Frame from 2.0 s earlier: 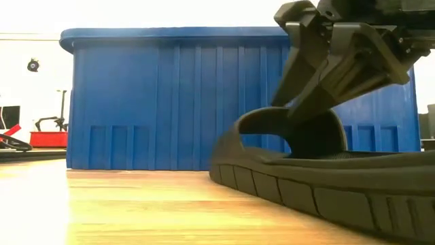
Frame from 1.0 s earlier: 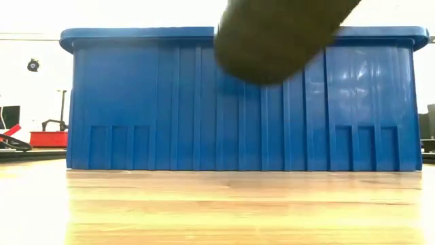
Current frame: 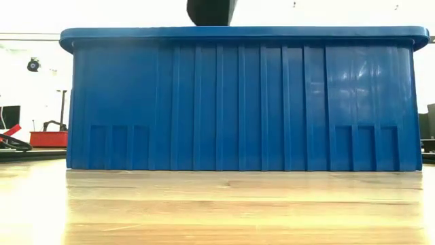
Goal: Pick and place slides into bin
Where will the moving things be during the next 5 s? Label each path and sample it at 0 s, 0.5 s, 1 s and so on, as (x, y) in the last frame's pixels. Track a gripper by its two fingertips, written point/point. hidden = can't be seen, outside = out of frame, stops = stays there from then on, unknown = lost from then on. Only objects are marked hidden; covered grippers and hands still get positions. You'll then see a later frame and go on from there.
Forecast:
right gripper: outside (209, 49)/(214, 50) (201, 72)/(205, 74) (196, 89)/(201, 91) (196, 96)/(200, 98) (196, 100)/(201, 101) (197, 102)/(204, 103) (195, 102)/(212, 105) (192, 101)/(216, 104) (193, 96)/(217, 99) (195, 95)/(219, 98)

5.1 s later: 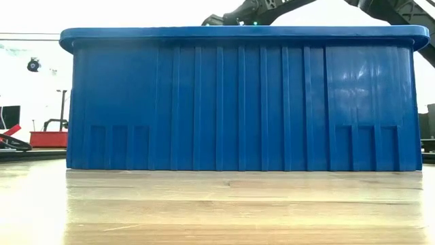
right gripper: (195, 95)/(220, 98) (197, 80)/(222, 83) outside outside outside outside (340, 10)/(345, 10) (345, 17)/(350, 17) (349, 1)/(351, 3) (344, 7)/(346, 6) (339, 14)/(342, 10)
left gripper: outside outside outside outside outside (80, 14)/(86, 14) (84, 11)/(88, 10) (87, 11)/(92, 10) (97, 16)/(103, 17) outside outside

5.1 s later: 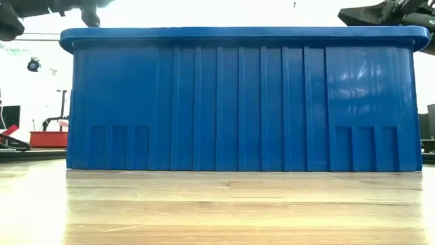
right gripper: (338, 15)/(341, 11) (338, 15)/(341, 11) (335, 24)/(337, 20) (343, 19)/(345, 17) (352, 11)/(355, 10) (348, 15)/(351, 12) (348, 17)/(351, 14) (348, 20)/(351, 15) (349, 17)/(352, 12) stops
left gripper: outside (107, 2)/(109, 3) (111, 25)/(113, 27) (109, 36)/(111, 38) (107, 37)/(109, 39) (107, 38)/(109, 40) (106, 40)/(108, 43) (106, 43)/(108, 45) stops

